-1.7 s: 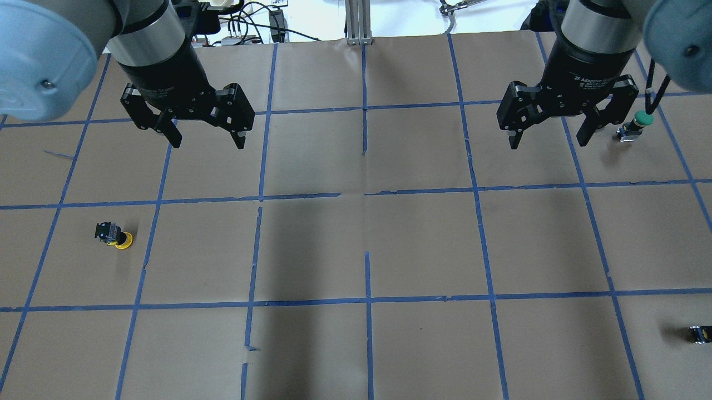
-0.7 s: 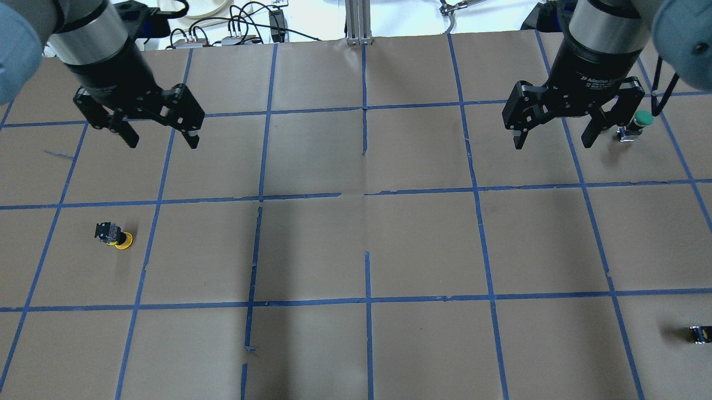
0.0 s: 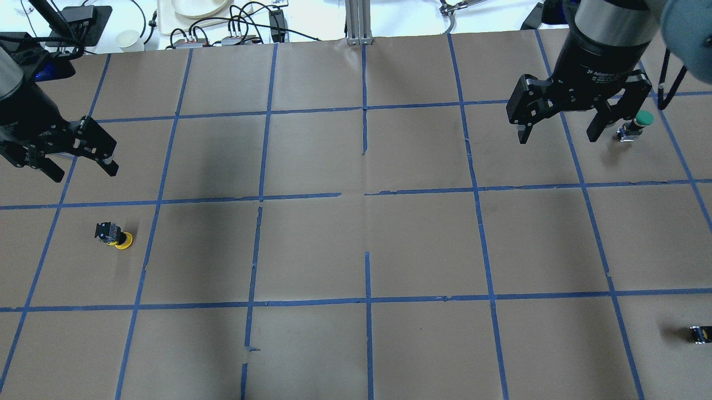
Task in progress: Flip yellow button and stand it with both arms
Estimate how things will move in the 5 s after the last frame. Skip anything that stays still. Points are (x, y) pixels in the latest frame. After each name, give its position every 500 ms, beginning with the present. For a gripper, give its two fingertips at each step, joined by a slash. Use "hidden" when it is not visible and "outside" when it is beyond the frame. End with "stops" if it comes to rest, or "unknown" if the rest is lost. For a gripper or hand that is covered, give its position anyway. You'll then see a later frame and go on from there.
yellow push button: (113, 236) (113, 236) (113, 236) (113, 236) (113, 236) (147, 218) (208, 187) (268, 156) (323, 130) (369, 110) (380, 103)
robot's left gripper: (63, 178)/(113, 172) (62, 196)/(106, 193) (82, 217)/(121, 214) (96, 234)/(132, 231) (100, 239)/(115, 238) (119, 231)/(133, 230) (178, 209)/(188, 206) (257, 169)/(264, 164) (314, 139)/(319, 132) (358, 122)/(365, 115) (367, 118)/(375, 107)
robot's right gripper: (523, 140)/(586, 139) (517, 150)/(578, 148) (514, 151)/(575, 150) (480, 138)/(538, 160) (431, 116)/(470, 163) (410, 98)/(439, 154) (415, 87)/(439, 144) (406, 82)/(426, 140) (404, 89)/(423, 144) (396, 78)/(412, 135) (394, 74)/(409, 131)

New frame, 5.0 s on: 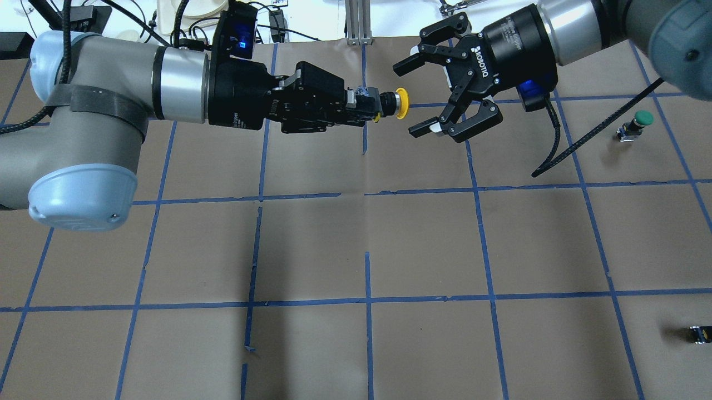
yellow push button: (380, 103) (380, 103) (380, 101) (380, 96) (379, 95) (408, 111) (465, 141) (548, 162) (604, 152) (637, 151) (658, 150)
robot's left gripper: (367, 118)/(375, 107) (367, 118)/(376, 108) (367, 117)/(376, 107) (367, 118)/(376, 107) (364, 119)/(377, 104) (341, 124)/(368, 97) (293, 131)/(335, 117) (240, 147)/(292, 145) (212, 149)/(266, 149) (206, 148)/(261, 148) (205, 150)/(260, 150)
robot's right gripper: (394, 74)/(409, 131) (392, 76)/(405, 129) (390, 81)/(401, 125) (385, 85)/(390, 111) (387, 83)/(392, 109) (404, 82)/(410, 107) (465, 124)/(480, 146) (536, 139)/(559, 150) (593, 133)/(617, 140) (625, 132)/(649, 137) (650, 131)/(674, 135)

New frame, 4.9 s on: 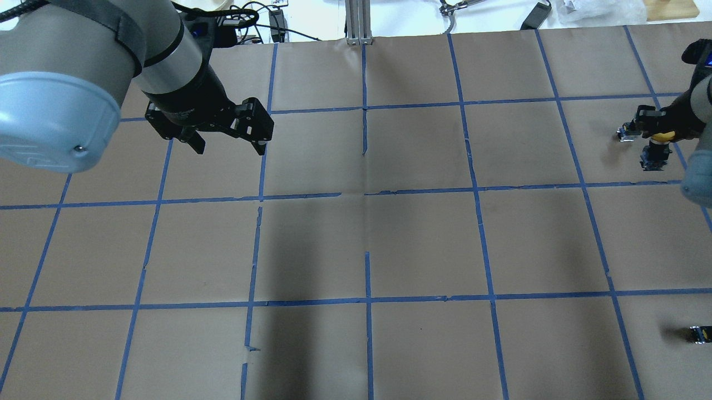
yellow push button: (657, 150) (658, 151) (659, 153) (660, 159) (659, 171) (659, 183) (658, 192) (657, 195) (655, 196) (652, 198) (650, 199)
robot's right gripper: (646, 133)/(670, 137) (653, 119)/(677, 123) (658, 127)/(680, 131) (651, 145)/(672, 151) (652, 156)/(673, 165) (661, 168)/(680, 179) (658, 175)/(676, 186) (656, 179)/(674, 191) (656, 181)/(674, 192) (655, 181)/(676, 194) (652, 176)/(684, 196)

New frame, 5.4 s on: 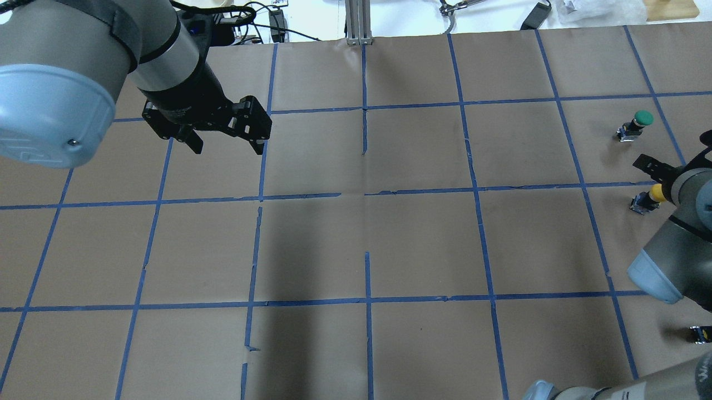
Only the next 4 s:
robot's right gripper: (648, 165)/(690, 189) (650, 145)/(696, 168) (646, 133)/(698, 155) (584, 144)/(639, 157) (546, 147)/(605, 153) (519, 156)/(580, 162) (505, 165)/(566, 170) (508, 167)/(570, 171) (510, 167)/(572, 171)

